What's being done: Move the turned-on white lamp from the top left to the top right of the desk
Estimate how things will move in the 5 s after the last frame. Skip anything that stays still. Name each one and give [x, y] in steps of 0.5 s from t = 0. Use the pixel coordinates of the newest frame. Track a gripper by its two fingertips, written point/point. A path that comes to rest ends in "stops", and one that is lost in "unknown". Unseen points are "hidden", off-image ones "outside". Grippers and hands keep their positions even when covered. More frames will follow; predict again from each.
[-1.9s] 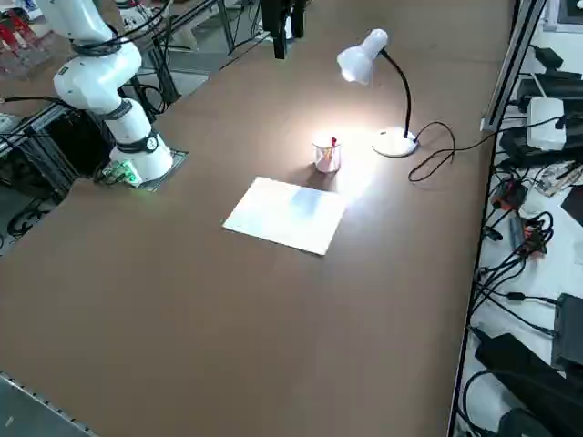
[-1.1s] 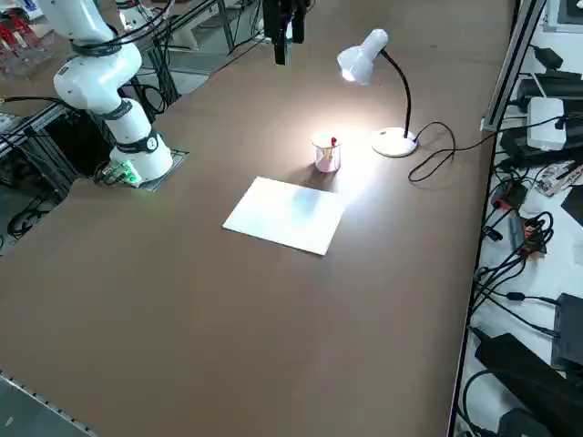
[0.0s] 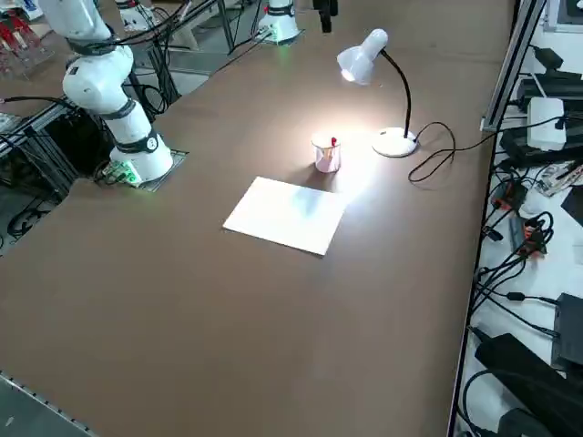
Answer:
white desk lamp: [378, 94] [378, 94] [378, 94] [378, 94] [378, 94] [378, 94] [378, 94] [379, 93] [379, 93] [385, 115] [391, 137]
gripper: [327, 32]/[335, 16] [334, 29]/[342, 17] [352, 36]/[360, 25] [360, 43]/[365, 35] [367, 44]/[371, 35] [378, 44]/[381, 36] [380, 48]/[383, 40] [383, 52]/[386, 45] [384, 51]/[389, 43] [397, 37]/[407, 27] [408, 58]/[429, 44]

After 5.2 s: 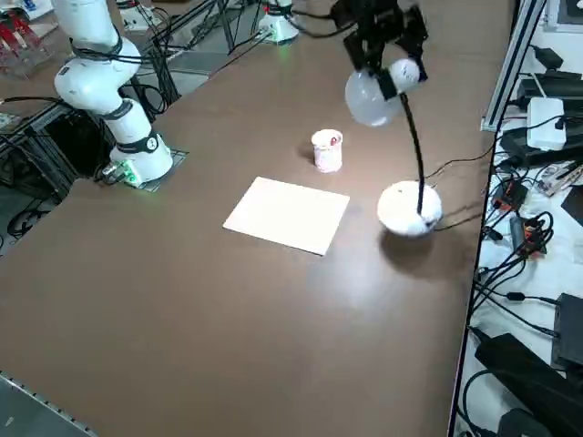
white desk lamp: [394, 147] [352, 192] [309, 237] [313, 234] [317, 231] [315, 231] stops
gripper: [391, 102]/[421, 87] [329, 209]/[366, 197] [304, 205]/[341, 197] [301, 201]/[338, 195] [309, 194]/[346, 188] [308, 190]/[345, 186] [301, 185]/[337, 183] [294, 183]/[330, 183] [294, 183]/[329, 182] [286, 184]/[332, 184] [294, 175]/[341, 173]

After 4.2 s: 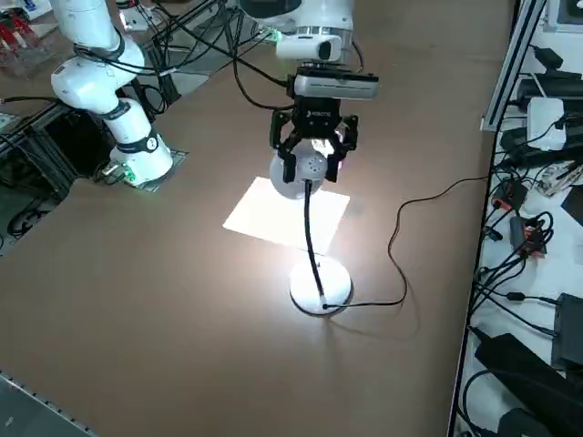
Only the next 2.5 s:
gripper: [288, 183]/[331, 183] [288, 182]/[334, 182] [297, 166]/[346, 163] [302, 141]/[352, 132] [288, 117]/[326, 98] [256, 70]/[286, 48]

